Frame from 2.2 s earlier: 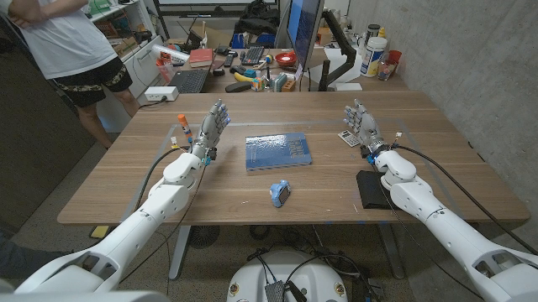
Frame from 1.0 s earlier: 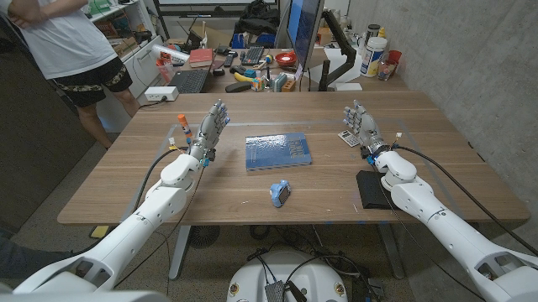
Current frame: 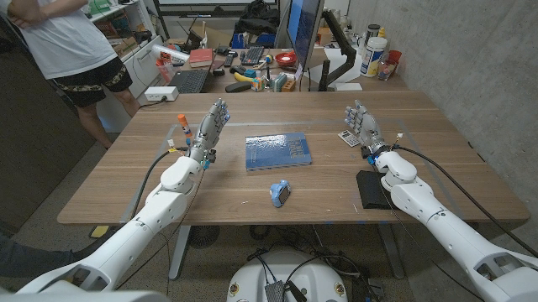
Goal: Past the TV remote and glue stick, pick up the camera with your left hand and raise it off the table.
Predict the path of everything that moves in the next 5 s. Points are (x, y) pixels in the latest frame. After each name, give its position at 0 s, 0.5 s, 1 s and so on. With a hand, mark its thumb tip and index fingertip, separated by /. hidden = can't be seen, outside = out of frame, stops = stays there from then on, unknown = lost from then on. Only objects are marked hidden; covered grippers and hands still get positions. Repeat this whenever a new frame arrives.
left robot hand: (216, 106)/(220, 99) (217, 105)/(222, 98) (220, 103)/(224, 96) (224, 102)/(227, 95) (228, 100)/(230, 94) (232, 99)/(234, 92) (236, 98)/(237, 92) (241, 98)/(240, 92) (245, 99)/(244, 91) (249, 101)/(247, 92) (253, 104)/(251, 93)

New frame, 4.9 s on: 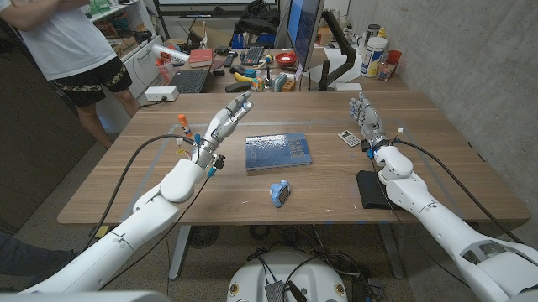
left robot hand: (252, 103)/(250, 92) (257, 106)/(254, 93) (261, 110)/(258, 95) (264, 113)/(261, 98) (267, 117)/(264, 101) (270, 122)/(266, 104) (272, 127)/(270, 108) (277, 133)/(274, 112) (280, 141)/(277, 116) (280, 147)/(280, 120) (281, 154)/(282, 123)

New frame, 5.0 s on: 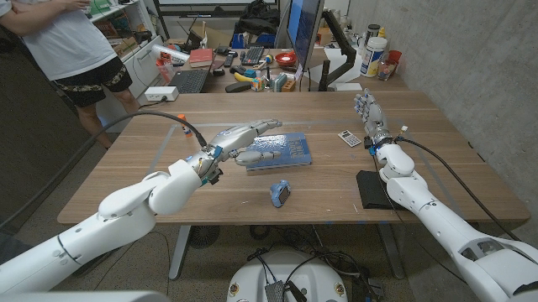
left robot hand: (281, 154)/(282, 123) (282, 159)/(284, 129) (283, 164)/(285, 134) (283, 169)/(286, 139) (282, 174)/(287, 143) (282, 176)/(286, 147) (284, 179)/(286, 150) (286, 182)/(287, 154) (285, 184)/(288, 156) (282, 187)/(288, 158) (282, 191)/(288, 164)

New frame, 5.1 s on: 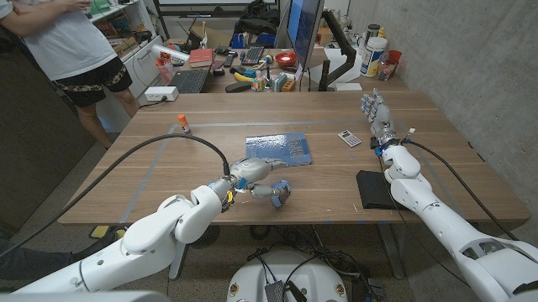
small blue camera: (280, 193) (280, 193) (280, 193) (280, 193) (280, 193) (280, 192) (279, 190) (277, 185) (275, 181) (273, 178) (272, 177)
left robot hand: (282, 192)/(288, 164) (281, 194)/(288, 167) (281, 196)/(288, 170) (281, 196)/(288, 171) (282, 195)/(288, 170) (283, 193)/(288, 169) (283, 191)/(288, 169) (281, 188)/(285, 170) (279, 186)/(281, 172) (277, 183)/(280, 171) (276, 181)/(279, 170)

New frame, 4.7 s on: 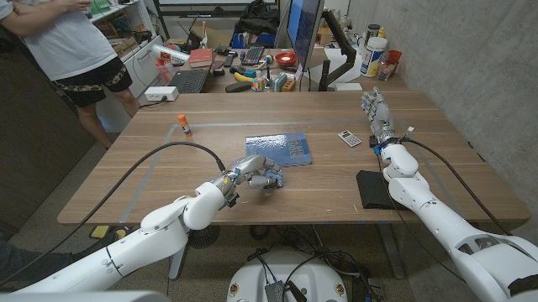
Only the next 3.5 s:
small blue camera: (272, 178) (272, 176) (271, 173) (271, 169) (271, 164) (270, 158) (269, 152) (269, 147)
left robot hand: (277, 182)/(279, 170) (276, 180)/(278, 169) (275, 178)/(278, 167) (276, 174)/(278, 162) (276, 168)/(280, 158) (275, 162)/(279, 152) (275, 156)/(280, 147) (275, 151)/(280, 142)

